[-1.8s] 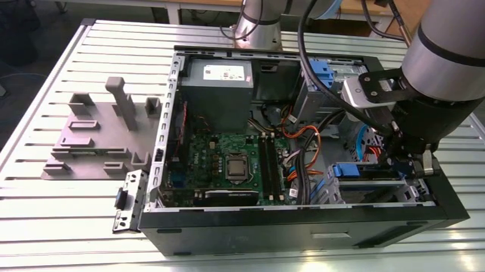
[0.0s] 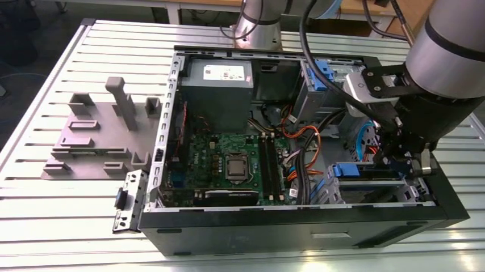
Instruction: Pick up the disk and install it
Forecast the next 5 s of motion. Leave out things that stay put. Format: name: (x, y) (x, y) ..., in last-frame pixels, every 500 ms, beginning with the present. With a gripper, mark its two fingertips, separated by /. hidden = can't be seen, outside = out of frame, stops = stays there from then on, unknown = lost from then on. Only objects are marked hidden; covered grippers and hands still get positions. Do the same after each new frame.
gripper: (381, 161)/(381, 162) (385, 157)/(385, 158) (389, 153)/(389, 153) (390, 149)/(390, 150) (387, 149)/(387, 149) (383, 149)/(383, 150) (383, 147)/(383, 148) (384, 144)/(384, 145) (386, 141)/(386, 142) (388, 138)/(388, 138) (387, 132)/(387, 133)

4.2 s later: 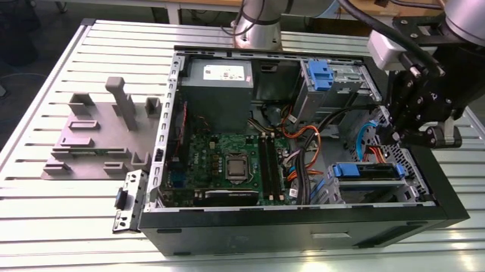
gripper: (387, 140)/(387, 140) (388, 136)/(388, 136) (386, 130)/(386, 130) (384, 127)/(384, 128) (383, 125)/(384, 126) (383, 123)/(383, 123) (383, 123)/(383, 123) (382, 121)/(384, 126) (382, 122)/(385, 129) (382, 124)/(386, 131) (381, 121)/(387, 135)

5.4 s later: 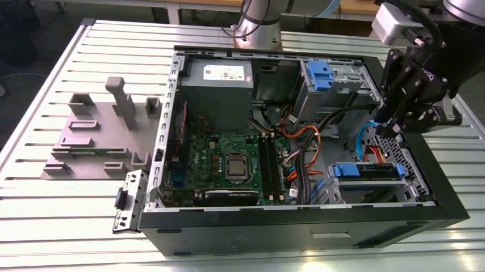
gripper: (380, 121)/(387, 135) (378, 123)/(385, 137) (377, 124)/(383, 138) (377, 128)/(381, 137) (378, 131)/(379, 135) (377, 132)/(378, 136) (372, 133)/(374, 137) (367, 134)/(368, 138) (368, 143)/(369, 146) (370, 149)/(371, 153) (371, 151)/(373, 155)

